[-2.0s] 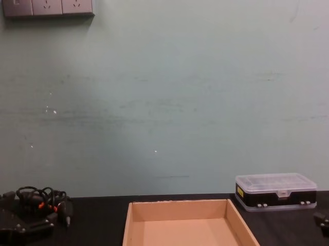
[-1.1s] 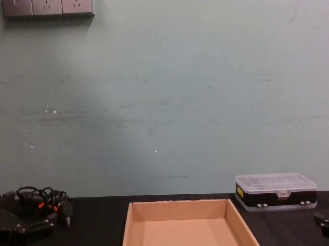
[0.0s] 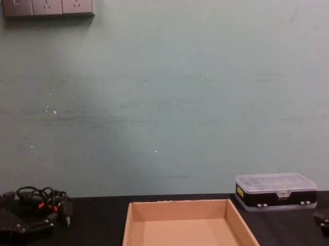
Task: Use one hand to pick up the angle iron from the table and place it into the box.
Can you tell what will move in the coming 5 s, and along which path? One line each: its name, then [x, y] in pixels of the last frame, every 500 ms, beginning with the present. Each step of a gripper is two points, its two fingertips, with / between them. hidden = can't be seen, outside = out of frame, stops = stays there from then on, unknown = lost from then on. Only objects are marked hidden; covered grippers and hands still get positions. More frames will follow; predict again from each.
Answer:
robot's right gripper: [319, 219]/outside [314, 200]/outside [309, 177]/outside outside/[310, 206] outside outside outside outside outside outside outside

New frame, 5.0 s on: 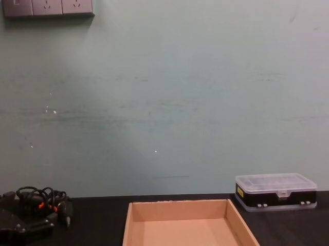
silver angle iron bracket: hidden hidden [275, 245] [245, 208] [226, 211] [220, 226] [218, 235] [219, 241] stops
robot's right gripper: outside outside outside/[276, 244] [246, 198]/[248, 194] [227, 203]/[230, 200] [219, 216]/[222, 214] [213, 226]/[222, 219] [211, 208]/[231, 189] [222, 225]/[240, 191] outside/[228, 238] outside

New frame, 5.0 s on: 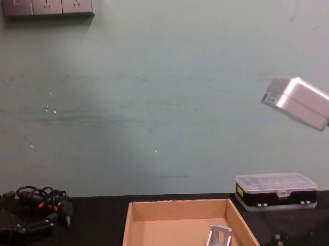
silver angle iron bracket: hidden hidden hidden hidden hidden hidden hidden [198, 243] [197, 221] [192, 224] [185, 235]
robot's right gripper: outside outside outside outside outside outside outside outside [200, 209]/[201, 205] [187, 213]/[188, 210] [181, 230]/[183, 226]

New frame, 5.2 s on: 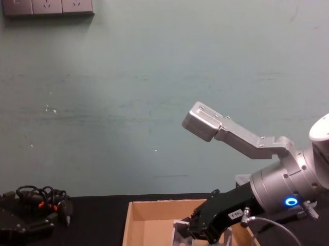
robot's right gripper: [181, 231]/[183, 227] [182, 235]/[189, 218] [181, 210]/[199, 181] [176, 227]/[197, 195] outside outside outside outside outside outside [175, 228]/[178, 225]

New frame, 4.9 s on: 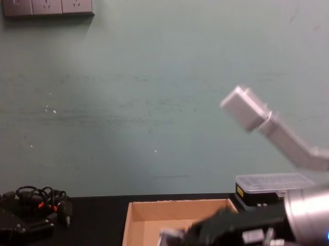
silver angle iron bracket: [170, 245] [196, 190] [198, 187] [182, 203] [182, 214] [185, 224] [188, 228] [190, 231] stops
robot's right gripper: outside/[173, 243] [205, 178]/[208, 176] [201, 178]/[204, 176] [183, 196]/[186, 194] [182, 206]/[185, 204] [186, 217]/[189, 214] [185, 220]/[191, 215] [178, 206]/[195, 192] [198, 186]/[226, 166] [247, 185]/[280, 164] [283, 199]/[320, 181]

